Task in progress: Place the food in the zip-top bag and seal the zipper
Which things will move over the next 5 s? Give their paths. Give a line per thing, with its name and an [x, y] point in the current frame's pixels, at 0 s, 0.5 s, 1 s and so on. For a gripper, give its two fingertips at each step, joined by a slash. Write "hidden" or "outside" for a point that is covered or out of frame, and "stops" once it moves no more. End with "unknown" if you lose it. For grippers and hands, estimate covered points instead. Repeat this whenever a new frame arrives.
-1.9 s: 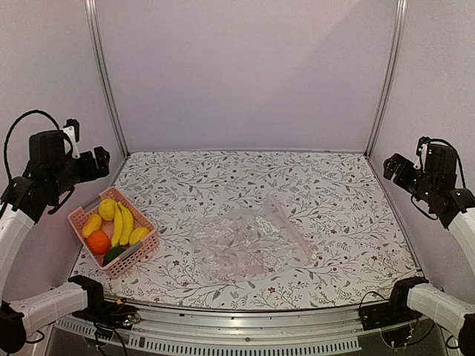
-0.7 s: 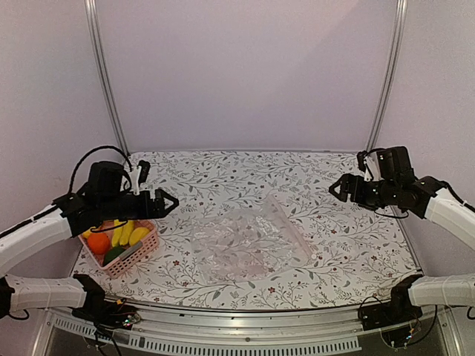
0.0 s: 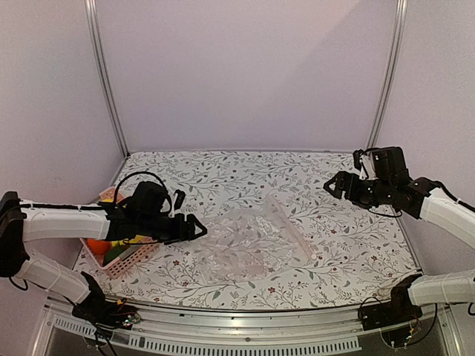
clear zip-top bag: [248, 243] [257, 243] [253, 237] [241, 217] [245, 210] [246, 208] stops
robot's left gripper: [189, 235]/[206, 232] [199, 235]/[206, 234] [203, 221]/[203, 221] [191, 187]/[191, 187] [203, 185]/[203, 185] [186, 189]/[206, 191] [195, 233]/[214, 232] [198, 240]/[211, 239] [204, 238]/[205, 238] [208, 221]/[208, 221] [196, 222]/[209, 218]
robot's right gripper: [324, 186]/[344, 195] [334, 180]/[355, 187] [336, 173]/[358, 178] [335, 186]/[356, 191] [330, 202]/[350, 209] [324, 208]/[345, 216] [310, 203]/[331, 210] [308, 203]/[330, 209] [309, 203]/[330, 210] [305, 203]/[326, 212] [306, 210]/[324, 221]

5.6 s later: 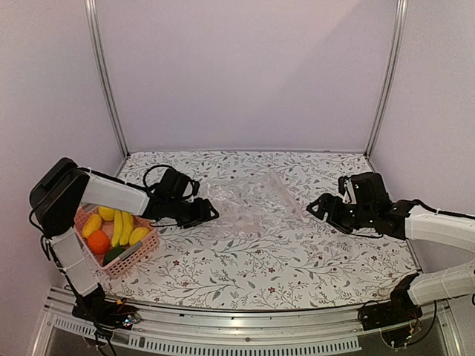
clear zip-top bag: [249, 206] [239, 196] [228, 185] [218, 175] [218, 172] [218, 171] [217, 171] [217, 177] [214, 180] [214, 182] [210, 175]
robot's left gripper: [203, 220]/[217, 215] [212, 203]/[212, 203] [207, 172]/[207, 172] [200, 152]/[200, 152] [198, 145]/[198, 145] [197, 145]/[197, 145] [197, 144]/[197, 144] [196, 147]/[196, 147] [195, 151]/[195, 151] [198, 153]/[198, 153] [199, 150]/[199, 150]
robot's right gripper: [308, 208]/[326, 220] [308, 207]/[326, 219] [300, 205]/[316, 220] [278, 202]/[292, 216] [251, 192]/[264, 212] [247, 170]/[252, 196] [248, 165]/[251, 190] [253, 163]/[255, 188] [247, 164]/[249, 189] [235, 165]/[237, 192] [236, 168]/[238, 194]

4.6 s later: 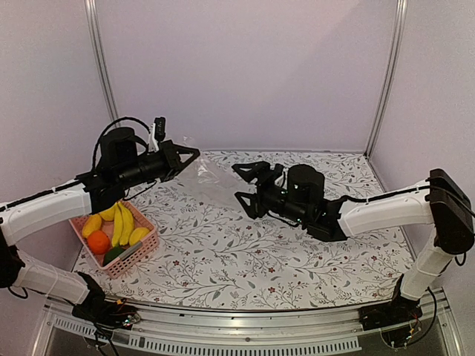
clear zip-top bag: [214, 182] [209, 173] [210, 173] [217, 174] [235, 191] [241, 243] [247, 284] [249, 286] [249, 286] [249, 281] [246, 256]
robot's left gripper: [198, 153]/[198, 153] [196, 147]/[196, 147] [189, 154]/[189, 154] [183, 180]/[186, 175] [158, 185]/[173, 177] [174, 176]/[187, 169] [191, 207]/[208, 201] [204, 225]/[219, 219] [215, 235]/[225, 229] [225, 233]/[227, 232] [223, 188]/[223, 188]
robot's right gripper: [234, 167]/[236, 194] [238, 169]/[239, 195] [250, 172]/[252, 196] [261, 166]/[261, 169] [272, 143]/[272, 143] [255, 200]/[255, 200] [275, 267]/[281, 267] [299, 243]/[324, 246] [301, 230]/[327, 234] [304, 226]/[329, 231] [302, 212]/[324, 221]

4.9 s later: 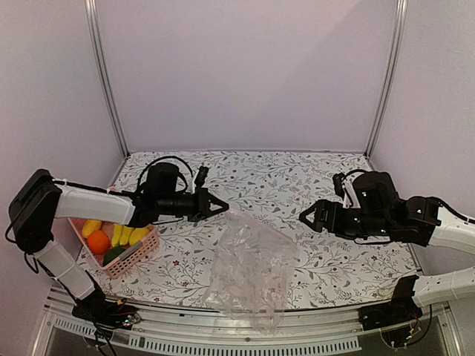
clear zip-top bag: [251, 269] [232, 218] [219, 195] [221, 201] [223, 197] [239, 206] [251, 214] [232, 237] stops
robot's left gripper: [228, 207]/[228, 207] [204, 161]/[204, 161] [191, 150]/[191, 150] [185, 147]/[185, 147] [179, 142]/[179, 142] [181, 161]/[182, 161] [173, 145]/[185, 155] [224, 179]/[225, 189] [238, 186]/[239, 194] [243, 183]/[246, 190] [246, 184]/[247, 187]
robot's right gripper: [301, 216]/[324, 224] [299, 197]/[315, 209] [293, 189]/[301, 196] [287, 179]/[293, 181] [277, 172]/[278, 172] [279, 165]/[279, 165] [264, 190]/[264, 190] [243, 212]/[243, 212] [239, 210]/[239, 210] stops

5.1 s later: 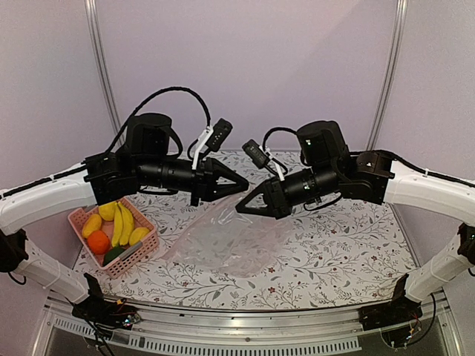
clear zip-top bag: [231, 237] [230, 237] [236, 233] [243, 224] [249, 214] [254, 209] [256, 209] [260, 211] [257, 214] [254, 217] [252, 218]
robot's left gripper: [247, 185]/[247, 186] [246, 185]/[246, 187] [242, 183]/[243, 184] [231, 184]/[232, 185] [215, 191]/[215, 192] [205, 195]/[205, 196] [199, 200]/[199, 201] [194, 199]/[197, 205] [199, 171]/[210, 182] [213, 181]/[220, 189] [219, 186]/[225, 192]
robot's right gripper: [237, 210]/[237, 210] [239, 210]/[239, 210] [247, 202]/[247, 202] [257, 188]/[257, 188] [274, 171]/[274, 171] [282, 166]/[282, 166] [284, 168]/[284, 168] [283, 170]/[283, 170] [262, 177]/[262, 177] [260, 186]/[260, 186] [259, 188]/[259, 188]

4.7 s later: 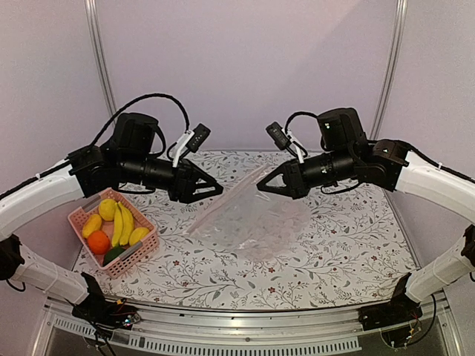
clear zip-top bag: [252, 218] [252, 218] [252, 219] [251, 216] [246, 206] [243, 202] [243, 203] [243, 207] [247, 206] [237, 195] [238, 193]
robot's left gripper: [215, 183]/[222, 190] [222, 189]/[227, 195] [227, 196]/[229, 199] [226, 200]/[226, 200] [220, 181]/[220, 181] [220, 178]/[220, 178] [220, 179]/[220, 179] [203, 184]/[203, 184] [188, 193]/[190, 193] [166, 181]/[187, 178] [118, 216]/[142, 204]
robot's right gripper: [259, 187]/[259, 187] [259, 188]/[259, 188] [258, 189]/[258, 189] [257, 179]/[278, 176] [263, 157]/[287, 162] [218, 174]/[237, 178] [226, 178]/[230, 180] [233, 181]/[233, 181] [239, 174]/[239, 174] [236, 176]/[236, 176] [233, 174]/[233, 174]

